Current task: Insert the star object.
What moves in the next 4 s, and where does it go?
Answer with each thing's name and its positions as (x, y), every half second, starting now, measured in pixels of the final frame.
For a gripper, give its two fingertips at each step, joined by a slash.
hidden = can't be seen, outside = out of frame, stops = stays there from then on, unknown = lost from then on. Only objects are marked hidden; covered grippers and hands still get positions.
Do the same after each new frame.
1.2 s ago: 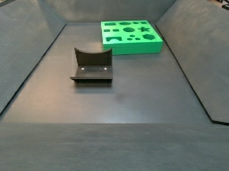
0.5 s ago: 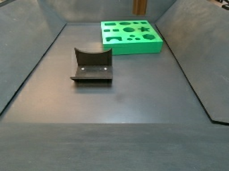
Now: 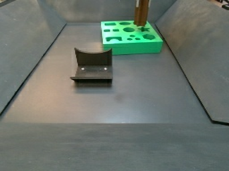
brown star peg: (142, 12) (145, 15) (147, 17) (146, 17) (146, 17) (145, 21) (145, 22) (143, 23) (140, 25)
green shape-hole board: (131, 37) (131, 37) (131, 37) (131, 37) (131, 37) (131, 37) (131, 36) (129, 36) (126, 36)
robot gripper: (137, 7)/(149, 7) (141, 11)/(153, 10) (143, 13)/(155, 13) (143, 14)/(155, 13) (143, 15)/(154, 14) (141, 19)/(152, 18) (141, 20)/(152, 19) (138, 22)/(150, 21) (135, 24)/(146, 22)

